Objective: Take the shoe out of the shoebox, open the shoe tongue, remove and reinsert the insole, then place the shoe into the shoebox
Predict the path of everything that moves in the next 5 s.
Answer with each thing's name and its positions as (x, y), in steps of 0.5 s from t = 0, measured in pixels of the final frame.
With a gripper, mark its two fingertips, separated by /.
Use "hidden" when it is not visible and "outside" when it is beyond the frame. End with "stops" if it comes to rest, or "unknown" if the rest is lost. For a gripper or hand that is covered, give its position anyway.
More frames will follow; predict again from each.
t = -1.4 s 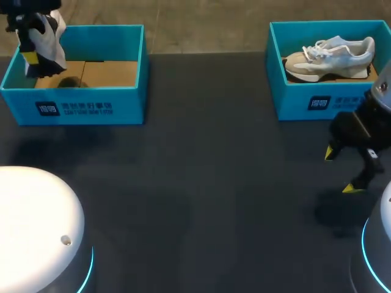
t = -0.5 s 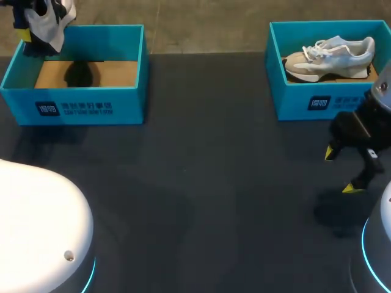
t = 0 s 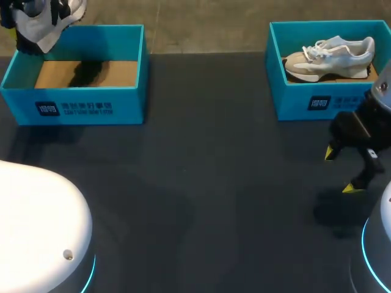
white sneaker with black logo: (48, 21) (50, 24) (53, 26) (55, 28) (60, 37) (65, 46) (69, 56) (72, 65) (73, 71) (76, 78) (78, 83)
robot's left gripper: (17, 35)/(13, 37) (5, 31)/outside (1, 31)/outside outside (7, 35)/(2, 33) (11, 41)/(7, 40) (24, 57)/(20, 56) (26, 66)/(22, 64) (25, 69)/(21, 68) (28, 76)/(23, 74) (31, 82)/(27, 81)

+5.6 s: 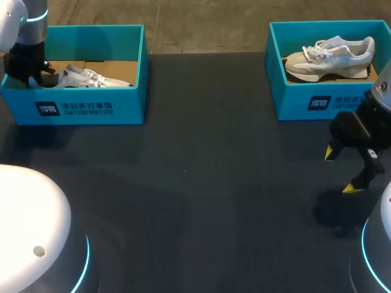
robot's left gripper: (34, 89)/(30, 87) (35, 92)/(31, 91) (34, 92)/(30, 90) (34, 93)/(30, 92) (45, 89)/(25, 83) (48, 73)/(21, 68) (42, 61)/(10, 60) (31, 58)/outside (27, 59)/outside stops
robot's right gripper: (346, 191)/(330, 162) (346, 191)/(330, 162) (346, 191)/(330, 162) (346, 191)/(330, 162) (346, 191)/(330, 162) (346, 191)/(330, 162) (346, 191)/(330, 162) (346, 191)/(330, 162) (346, 191)/(330, 162) (348, 170)/(334, 140) (343, 124)/(346, 100)

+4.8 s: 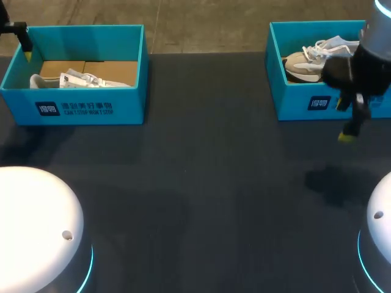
robot's right gripper: (343, 141)/(340, 114) (341, 119)/(345, 97) (346, 87)/(362, 69) (350, 62)/(378, 51) (357, 39)/(390, 31) (357, 35)/(389, 28) (355, 32)/(386, 24) (355, 38)/(385, 29) (353, 43)/(380, 35) (359, 44)/(377, 39) (362, 47)/(379, 42)

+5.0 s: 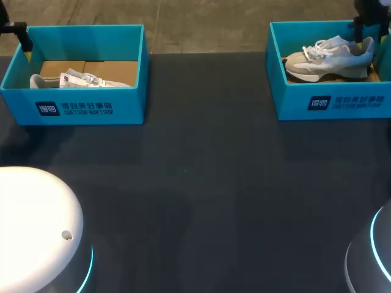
white sneaker with beige toe: (331, 60) (331, 60) (331, 60) (331, 60) (332, 55) (334, 47) (340, 21) (341, 5) (333, 12) (321, 30) (306, 50)
robot's right gripper: (362, 47)/(379, 42) (361, 52)/(378, 48) (359, 57)/(376, 53) (359, 61)/(375, 58) (366, 60)/(371, 59) (373, 46)/(377, 45) (387, 17)/outside outside (385, 16)/(390, 15) (368, 48)/(374, 48) (369, 51)/(375, 51)

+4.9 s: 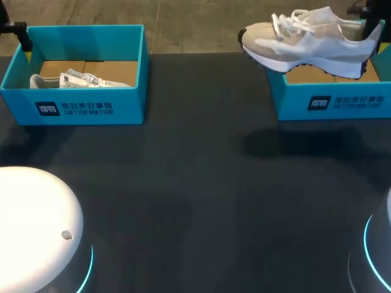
white sneaker with beige toe: (312, 44) (282, 74) (262, 97) (247, 114) (218, 158) (207, 183) (199, 199) (199, 200) (198, 202) stops
robot's right gripper: (370, 52)/(376, 52) (342, 75)/(348, 75) (310, 113)/(315, 114) (307, 113)/(313, 114) (279, 157)/(285, 157) (266, 183)/(272, 183) (258, 197)/(263, 198) (256, 196)/(261, 196) (257, 197)/(262, 197) (255, 200)/(260, 200) (241, 199)/(265, 197)

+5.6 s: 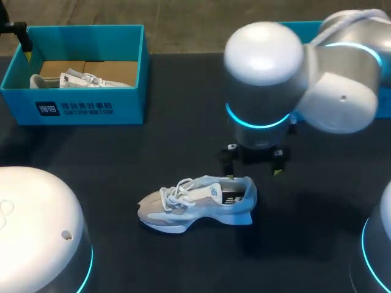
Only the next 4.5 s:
robot's right gripper: (233, 177)/(270, 173) (246, 170)/(282, 164) (267, 169)/(297, 155) (282, 177)/(297, 156) (296, 188)/(291, 162) (301, 191)/(289, 163) (294, 201)/(288, 173) (299, 206)/(295, 178) (298, 203)/(295, 175) (292, 206)/(290, 179)

